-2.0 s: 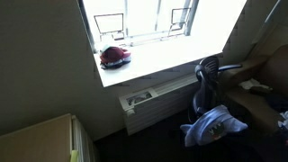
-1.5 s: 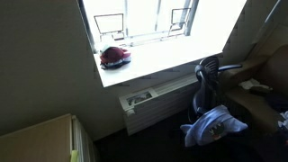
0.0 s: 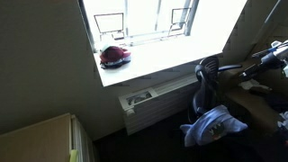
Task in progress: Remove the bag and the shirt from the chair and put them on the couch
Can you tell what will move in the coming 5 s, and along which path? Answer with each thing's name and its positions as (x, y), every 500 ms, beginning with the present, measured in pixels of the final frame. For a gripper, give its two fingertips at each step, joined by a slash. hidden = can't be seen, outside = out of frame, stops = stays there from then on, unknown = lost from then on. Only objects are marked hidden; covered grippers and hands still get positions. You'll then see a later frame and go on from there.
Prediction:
gripper: (249, 75)/(241, 77) (224, 77)/(218, 79) (229, 83)/(221, 86) (227, 83)/(219, 85) (225, 83)/(216, 86) (224, 82)/(215, 85) (222, 84)/(213, 86) (222, 87)/(214, 89) (220, 87)/(213, 88) (217, 86)/(215, 86) (216, 86)/(216, 86)

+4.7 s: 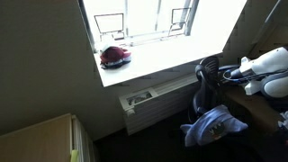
grey backpack: (206, 90) (208, 86) (223, 66) (250, 51) (274, 38) (284, 43) (280, 67) (276, 80) (281, 97) (281, 100) (283, 111)
gripper: (216, 85)/(216, 86) (217, 78)/(217, 78) (236, 40)/(236, 40) (277, 10)/(277, 10) outside outside outside outside outside outside outside

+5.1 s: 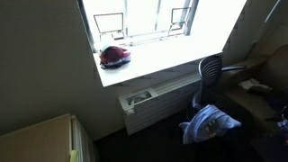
grey backpack: (284, 114) (284, 118) (284, 121) stops
gripper: outside outside outside outside outside (280, 69)/(264, 64) (276, 70)/(261, 66) (256, 81)/(243, 76) (242, 93)/(230, 91) (244, 92)/(231, 90) (246, 87)/(232, 87)

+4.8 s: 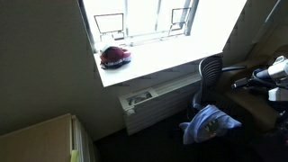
gripper: (245, 87)/(232, 87) (245, 87)/(232, 87) (240, 99)/(228, 99) (244, 102)/(232, 103) (248, 106)/(235, 108) (257, 115)/(242, 117) (252, 112)/(239, 114) (250, 110)/(238, 112) (245, 103)/(235, 107) (232, 106)/(222, 112) (225, 111)/(215, 116)

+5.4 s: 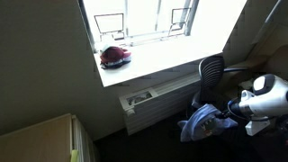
light blue printed shirt: (205, 123) (210, 118) (215, 112) (233, 90) (248, 75) (257, 67) (276, 69) (273, 79) (280, 94) (280, 101) (277, 103)
gripper: (222, 113)/(216, 117) (220, 112)/(219, 113) (228, 92)/(227, 93) (250, 66)/(248, 67) (267, 62)/(265, 62) (286, 45)/(284, 45) outside outside outside outside outside

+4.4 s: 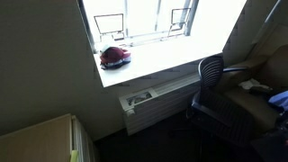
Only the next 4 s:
light blue printed shirt: (280, 100) (277, 103) (274, 105) stops

